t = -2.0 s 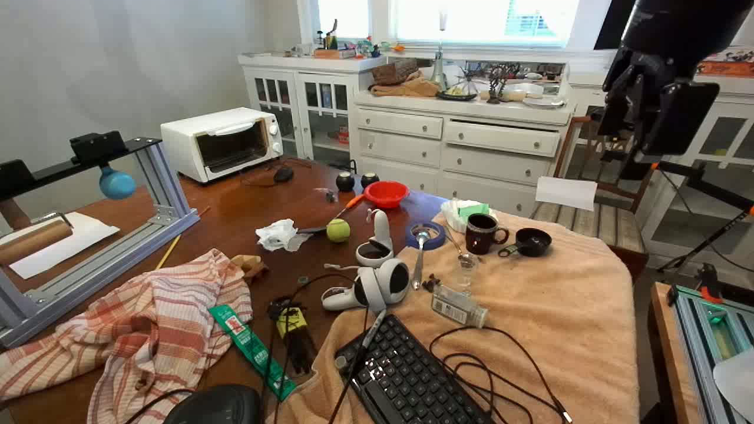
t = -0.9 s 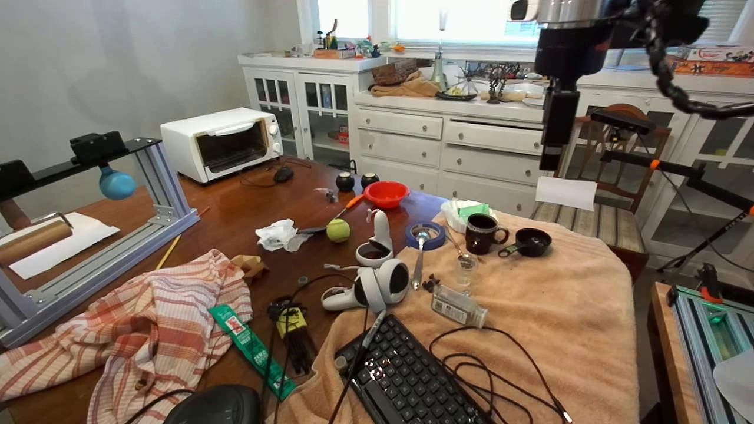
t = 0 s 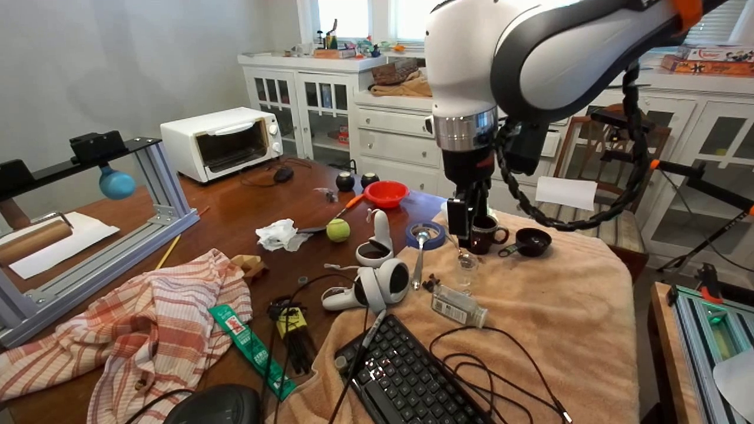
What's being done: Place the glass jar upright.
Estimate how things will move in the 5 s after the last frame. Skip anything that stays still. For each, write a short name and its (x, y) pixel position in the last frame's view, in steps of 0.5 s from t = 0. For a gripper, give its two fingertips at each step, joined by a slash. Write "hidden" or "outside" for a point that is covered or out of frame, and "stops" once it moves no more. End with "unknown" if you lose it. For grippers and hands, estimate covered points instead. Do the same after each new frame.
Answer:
glass spice jar: (458, 307) (458, 307) (458, 307) (458, 307) (458, 307) (458, 307) (458, 307) (458, 307) (458, 307) (453, 295) (497, 255)
gripper: (480, 215)/(467, 244) (483, 243)/(469, 275) (482, 268)/(468, 300) (481, 274)/(465, 305) (478, 286)/(463, 319) (483, 294)/(466, 326) (487, 299)/(469, 330) (481, 302)/(468, 325) (479, 307)/(470, 323) (473, 299)/(465, 314) (517, 256)/(512, 267)

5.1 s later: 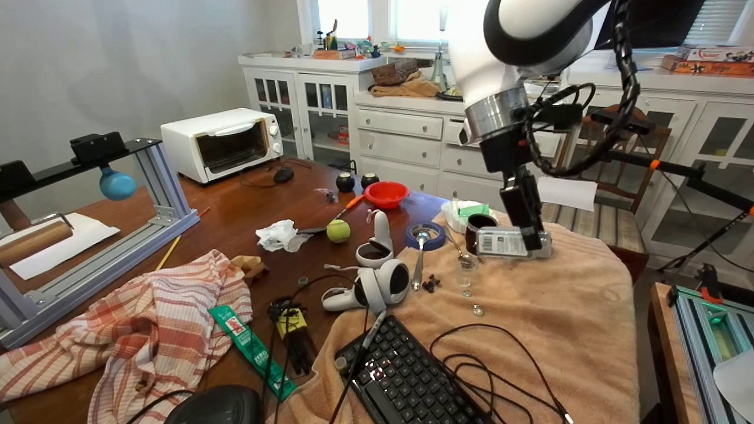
glass spice jar: (512, 243) (600, 182) (633, 184) (625, 207) (618, 220) (610, 232) (590, 249) (573, 266) (567, 279) (568, 293) (576, 312)
gripper: (538, 240)/(534, 249) (631, 173)/(634, 174) (660, 172)/(661, 173) (651, 192)/(643, 199) (645, 203)/(633, 212) (638, 214)/(624, 224) (614, 236)/(598, 243) (596, 256)/(576, 261) (590, 267)/(568, 271) (591, 278)/(570, 282) (603, 302)/(578, 302)

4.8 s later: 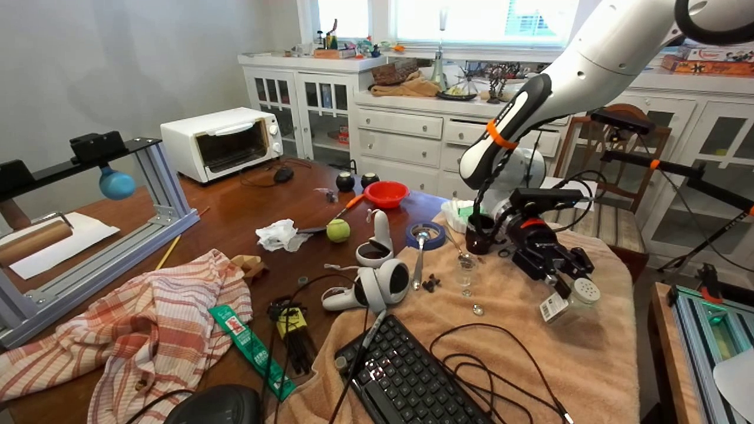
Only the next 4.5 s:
glass spice jar: (569, 304) (582, 319) (588, 320) (593, 315) (596, 312) (598, 313) (596, 319) stops
gripper: (594, 293)/(571, 295) (615, 316)/(588, 312) (620, 316)/(592, 312) (622, 305)/(593, 302) (621, 299)/(591, 296) (625, 305)/(594, 303) (619, 311)/(588, 309) (614, 317)/(584, 315) (615, 317)/(578, 314) (624, 313)/(567, 307)

